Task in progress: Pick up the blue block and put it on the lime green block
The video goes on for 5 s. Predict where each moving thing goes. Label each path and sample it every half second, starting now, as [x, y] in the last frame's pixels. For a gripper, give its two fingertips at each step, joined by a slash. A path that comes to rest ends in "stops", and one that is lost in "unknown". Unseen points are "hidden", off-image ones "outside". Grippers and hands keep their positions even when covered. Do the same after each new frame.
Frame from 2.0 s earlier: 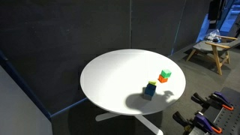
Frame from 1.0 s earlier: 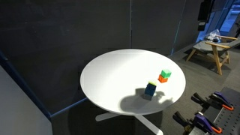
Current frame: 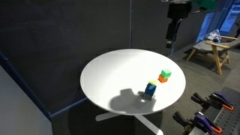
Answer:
gripper: [174, 42]/[169, 48] [167, 51]/[162, 58] [164, 57]/[160, 65] [163, 59]/[159, 67] [163, 60]/[159, 67] [158, 65]/[153, 72] [157, 70]/[152, 78] [159, 75]/[153, 82] [159, 77]/[153, 84] [156, 80]/[150, 87] [156, 82]/[150, 89]

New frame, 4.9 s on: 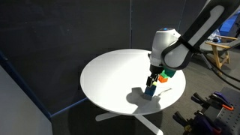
blue block: [150, 90] [150, 90] [150, 90] [150, 89] [151, 89] [153, 85] [154, 82] [155, 79] stops
gripper: [156, 82]/[150, 89] [156, 83]/[150, 90] [156, 84]/[150, 91] [154, 86]/[150, 91] [155, 86]/[152, 91] [157, 82]/[154, 86] [158, 78]/[154, 82] [158, 75]/[153, 79] [161, 75]/[156, 78] [161, 76]/[157, 79] [160, 76]/[155, 79]

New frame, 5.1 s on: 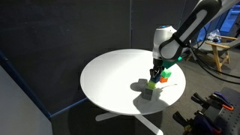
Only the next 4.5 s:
gripper: [159, 76]/[155, 79] [158, 76]/[154, 79] [158, 75]/[154, 79] [157, 75]/[154, 78] [158, 74]/[153, 79] [158, 73]/[152, 79] [159, 71]/[152, 77] [162, 68]/[154, 73] [164, 66]/[155, 71] [166, 63]/[156, 68]

